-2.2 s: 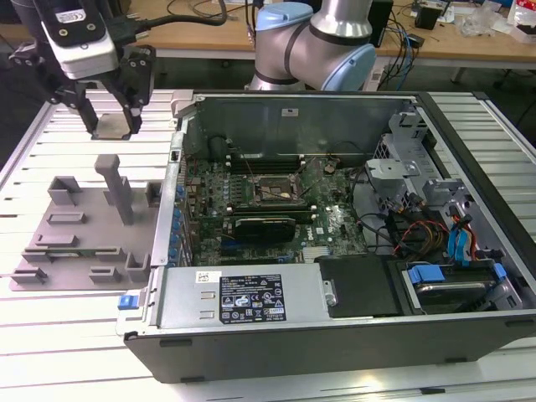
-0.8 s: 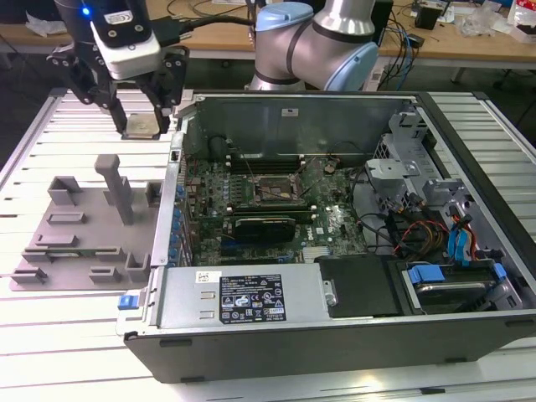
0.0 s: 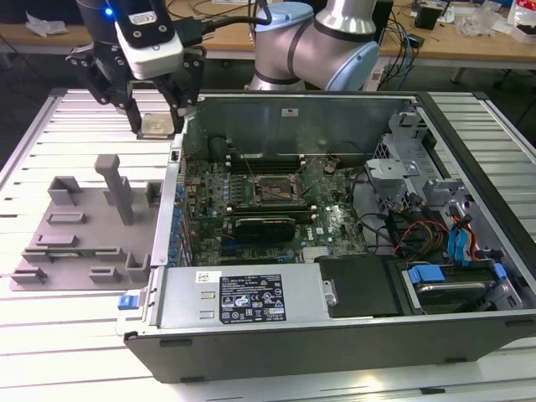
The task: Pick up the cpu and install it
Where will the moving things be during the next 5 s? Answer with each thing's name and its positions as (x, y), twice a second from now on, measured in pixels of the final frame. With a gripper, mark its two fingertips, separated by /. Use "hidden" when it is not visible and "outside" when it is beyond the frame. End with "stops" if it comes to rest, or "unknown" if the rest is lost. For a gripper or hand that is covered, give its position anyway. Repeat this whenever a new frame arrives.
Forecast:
square silver CPU: (157, 126) (170, 126) (183, 126) (196, 126) (209, 126) (224, 126) (240, 126) (256, 126) (258, 133) (260, 139) (265, 143)
gripper: (179, 134)/(144, 133) (188, 133)/(153, 133) (199, 133)/(164, 133) (210, 133)/(175, 133) (227, 133)/(192, 133) (243, 133)/(209, 132) (261, 132)/(226, 132) (274, 132)/(240, 132) (275, 137)/(242, 137) (277, 146)/(244, 146) (282, 150)/(250, 150)

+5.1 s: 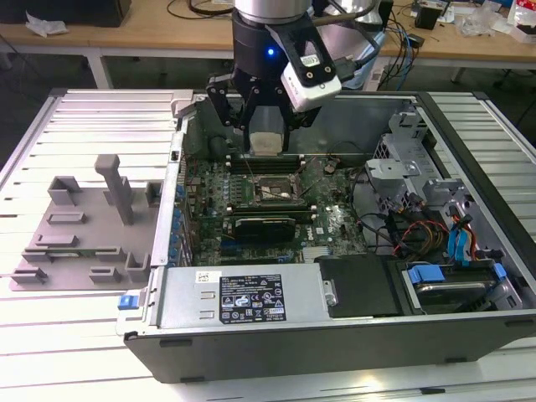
square silver CPU: (265, 144) (266, 145) (267, 146) (267, 147) (268, 149) (270, 150) (273, 153) (276, 155) stops
gripper: (283, 150)/(251, 150) (283, 151)/(252, 151) (283, 151)/(252, 151) (282, 151)/(252, 151) (283, 153)/(253, 153) (284, 155)/(255, 155) (288, 157)/(259, 157) (291, 159)/(263, 159) stops

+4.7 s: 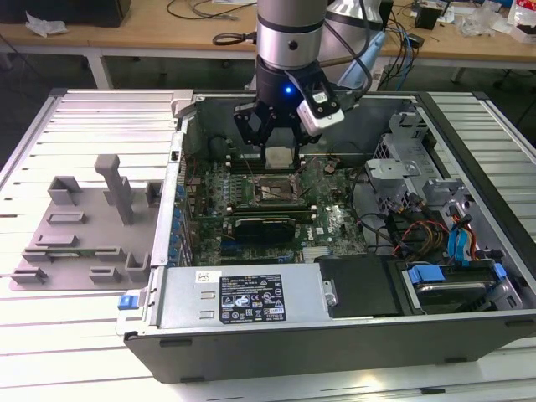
gripper: (292, 161)/(265, 162) (293, 161)/(266, 162) (293, 161)/(266, 162) (293, 161)/(266, 162) (293, 163)/(266, 161) (294, 164)/(267, 161) (294, 166)/(268, 160) (294, 169)/(270, 159) (293, 170)/(271, 158) (292, 172)/(273, 158) (290, 174)/(275, 158)

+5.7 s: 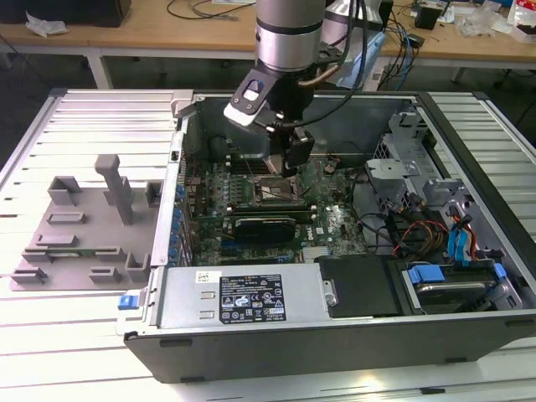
square silver CPU: (280, 164) (281, 165) (281, 166) (281, 167) (281, 169) (281, 173) (281, 171) (279, 174) (278, 176) (277, 181) (277, 182)
gripper: (288, 176)/(277, 158) (286, 177)/(279, 159) (284, 178)/(280, 159) (284, 178)/(280, 159) (285, 181)/(282, 162) (285, 185)/(282, 167) (284, 183)/(281, 165) (283, 186)/(279, 168) (281, 187)/(278, 169) (279, 192)/(276, 175) (278, 195)/(275, 177)

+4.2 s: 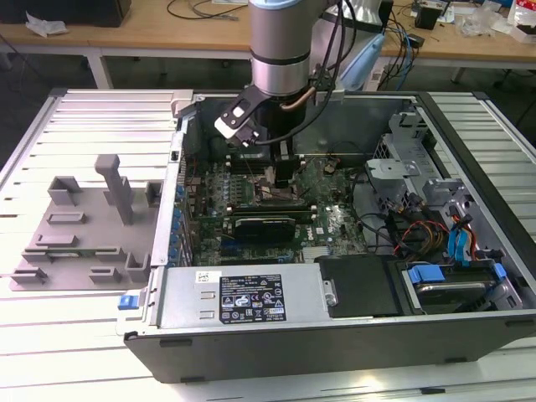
square silver CPU: (278, 176) (277, 182) (276, 183) (276, 184) stops
gripper: (281, 187)/(277, 169) (279, 194)/(276, 176) (278, 195)/(275, 177) (278, 196)/(275, 178) (277, 197)/(274, 179) stops

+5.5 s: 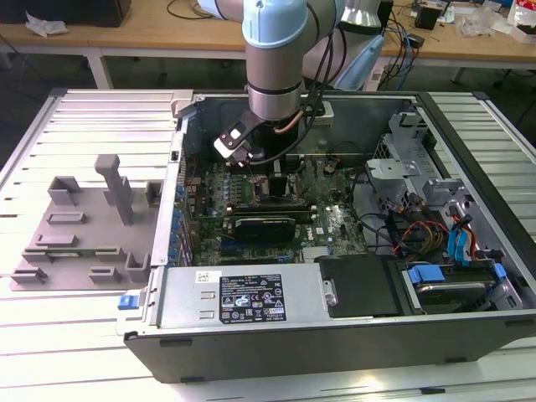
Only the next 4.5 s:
gripper: (276, 201)/(274, 181) (276, 200)/(274, 180) (276, 199)/(274, 179) (276, 197)/(274, 176) (276, 195)/(274, 177) (275, 187)/(275, 187) stops

